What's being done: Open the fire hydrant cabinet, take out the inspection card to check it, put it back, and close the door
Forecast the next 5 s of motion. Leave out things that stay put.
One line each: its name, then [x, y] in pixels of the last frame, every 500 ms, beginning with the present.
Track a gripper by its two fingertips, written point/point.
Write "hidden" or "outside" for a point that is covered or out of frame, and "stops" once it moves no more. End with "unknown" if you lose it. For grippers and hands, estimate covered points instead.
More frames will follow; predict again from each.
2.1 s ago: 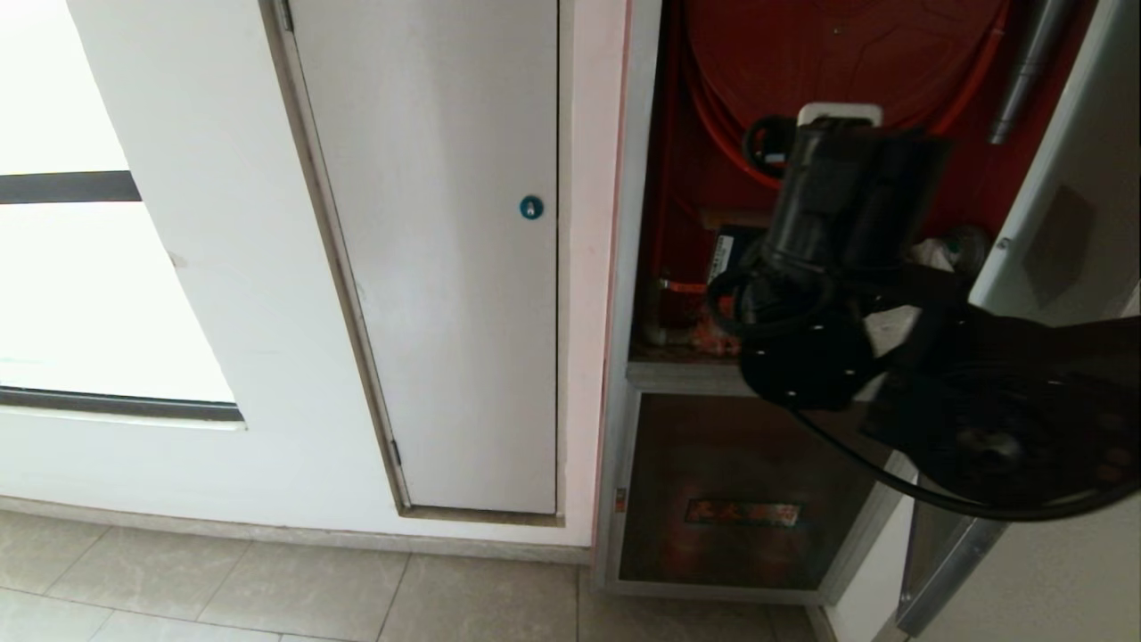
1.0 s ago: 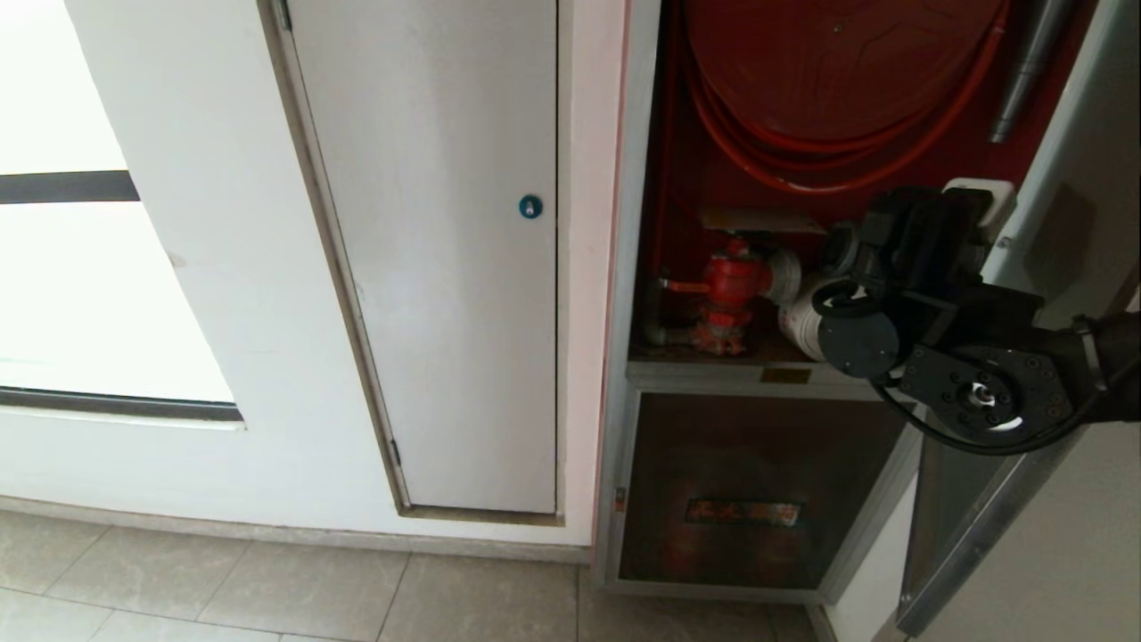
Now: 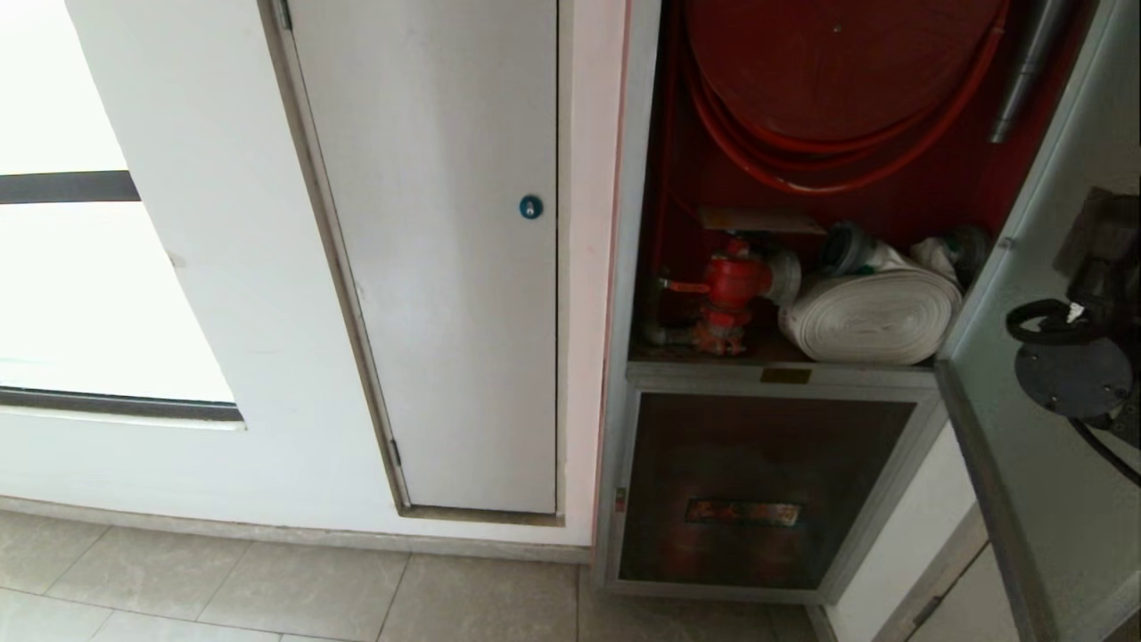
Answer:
glass cabinet door with metal frame: [1063, 348] [1063, 322] [1064, 302] [1066, 291] stops
black robot gripper: [1134, 260]/[1120, 271] outside outside outside outside [1089, 292]/[1093, 300] outside outside outside outside outside

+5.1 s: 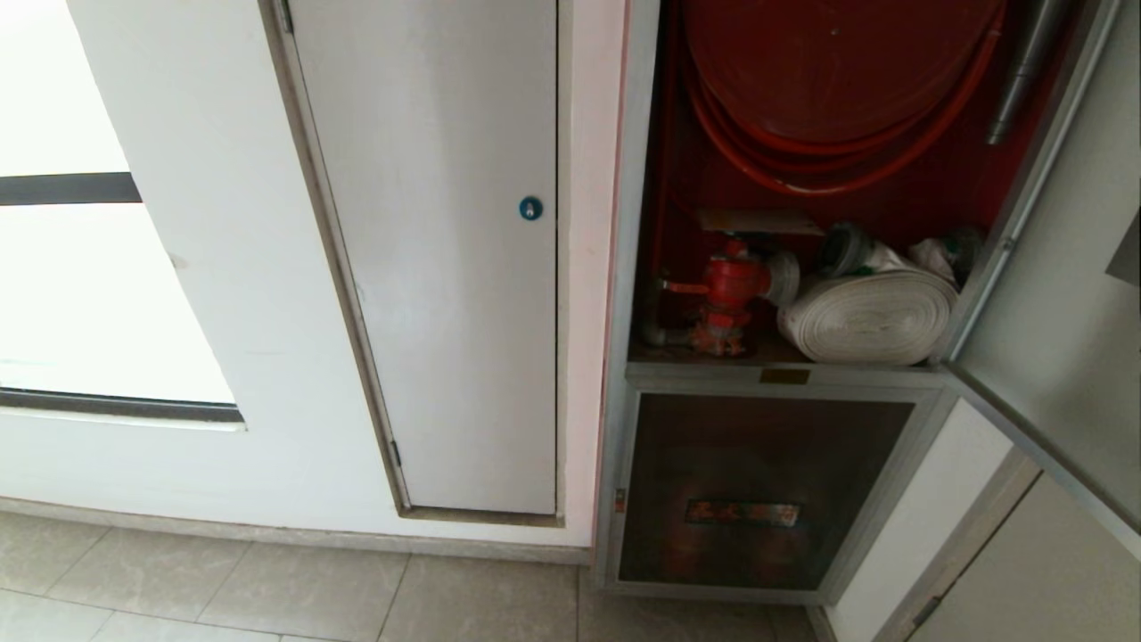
glass cabinet door with metal frame: [1066, 289] [1077, 317] [1095, 370] [1111, 433] [1134, 499] hidden hidden hidden hidden hidden hidden
laminated inspection card: [759, 221] [770, 229] [796, 246] [834, 270] [877, 301] [913, 324] [925, 338] [902, 340] [891, 341] stops

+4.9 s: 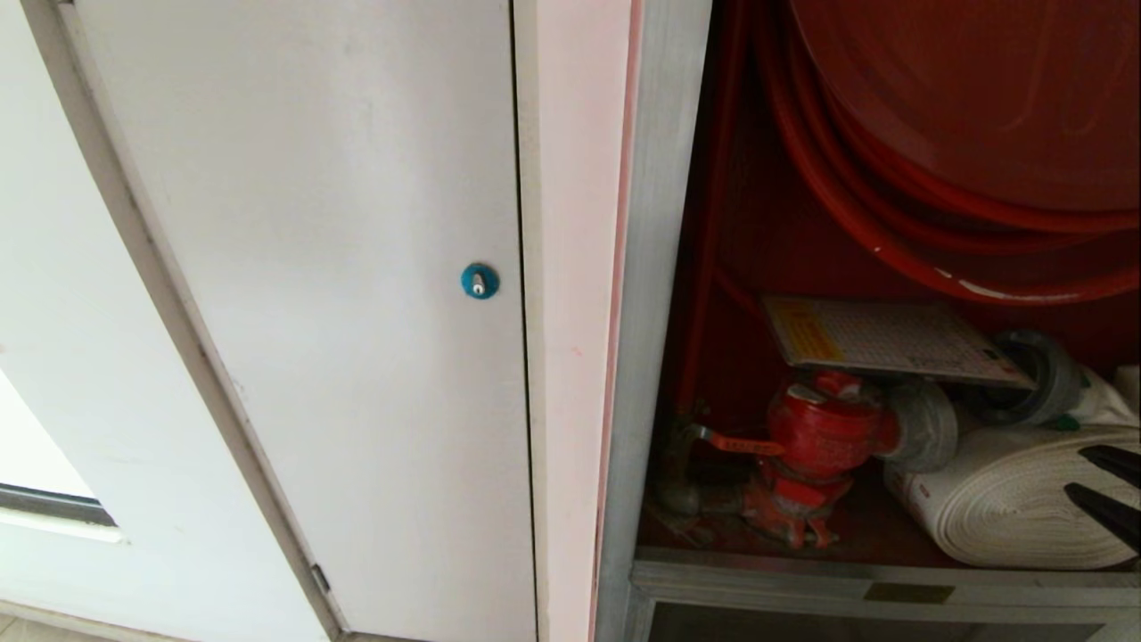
laminated inspection card: [891, 341] [891, 341] [891, 341] [891, 341] [891, 341] [890, 338] [887, 335] [886, 329] [903, 339] [945, 387] [973, 465]
black robot gripper: [1080, 451]/[1066, 489] [1044, 399]/[1030, 463] [1007, 346]/[995, 437] [983, 339]/[967, 428] [970, 321]/[949, 399] [948, 306]/[932, 389] [937, 316]/[928, 367] [929, 329]/[928, 346] [965, 322]/[965, 335] [1022, 359]/[1021, 370] [1061, 423]/[1061, 433]

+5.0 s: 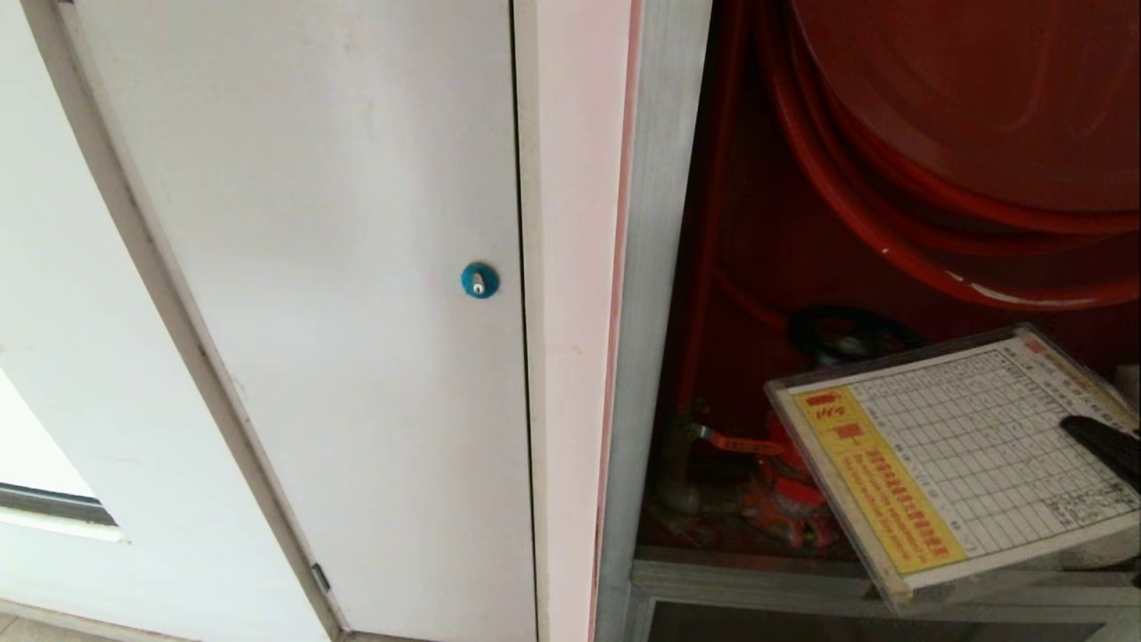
laminated inspection card: [973, 465] [982, 482] [945, 423] [886, 404] [832, 421] [782, 433] [800, 371] [816, 318] [828, 298] [839, 294] [877, 312]
black robot gripper: [1061, 423]/[1061, 433] [1065, 432]/[1065, 442] [1037, 385]/[1038, 396] [957, 368]/[959, 378] [868, 372]/[871, 382] [786, 372]/[790, 381] [816, 307]/[820, 317] [844, 250]/[848, 261] [860, 233]/[864, 244] [875, 225]/[878, 236] [945, 205]/[947, 216]

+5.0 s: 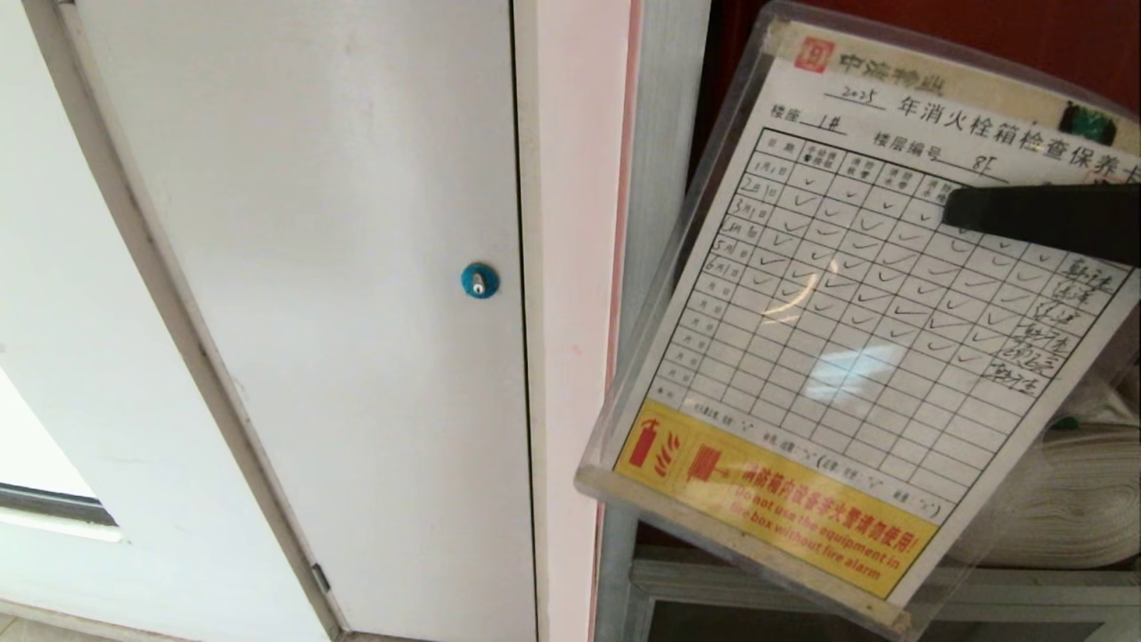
laminated inspection card: [877, 312] [927, 270] [949, 349] [945, 383] [930, 343] [922, 348] [922, 362] [908, 352] [894, 342] [881, 334] [873, 330]
black robot gripper: [945, 205]/[947, 216] [1017, 177]/[1017, 187] [1045, 280]/[1045, 291] [1034, 340]/[1034, 350] [1008, 328]/[1008, 339] [984, 347]/[984, 358] [989, 359]/[989, 370] [972, 349]/[972, 359] [955, 339]/[955, 349] [938, 330]/[938, 341] [924, 324]/[924, 336]

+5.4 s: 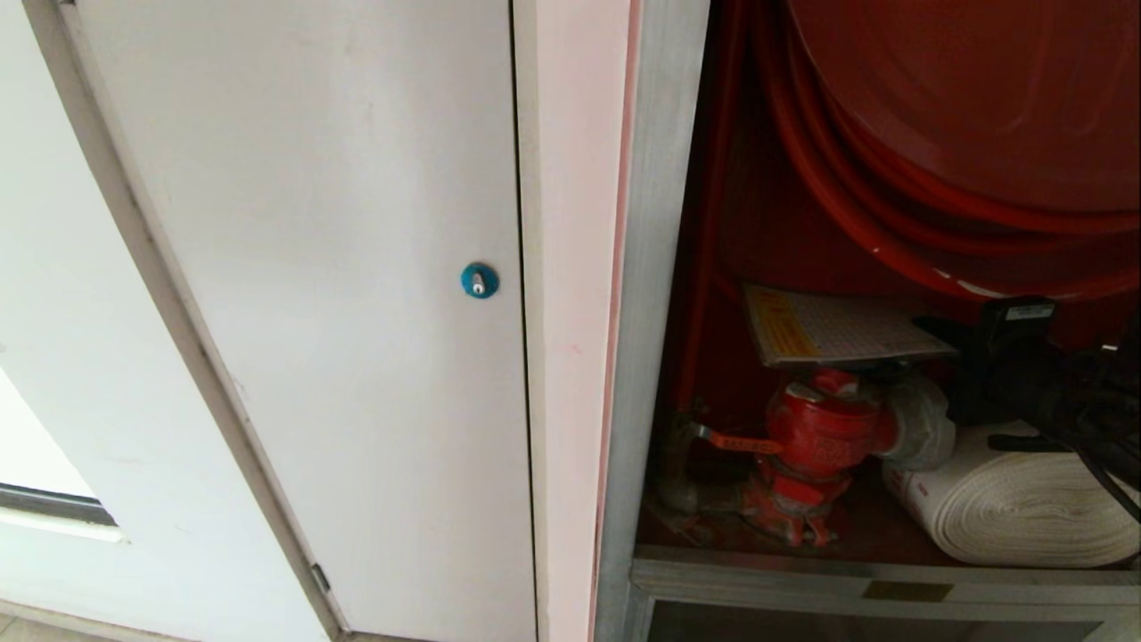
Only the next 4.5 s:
black robot gripper: [913, 319]/[913, 332] [928, 301]/[921, 360] [960, 296]/[939, 382] [1014, 319]/[978, 420] [1110, 357]/[1062, 463] outside outside outside outside outside

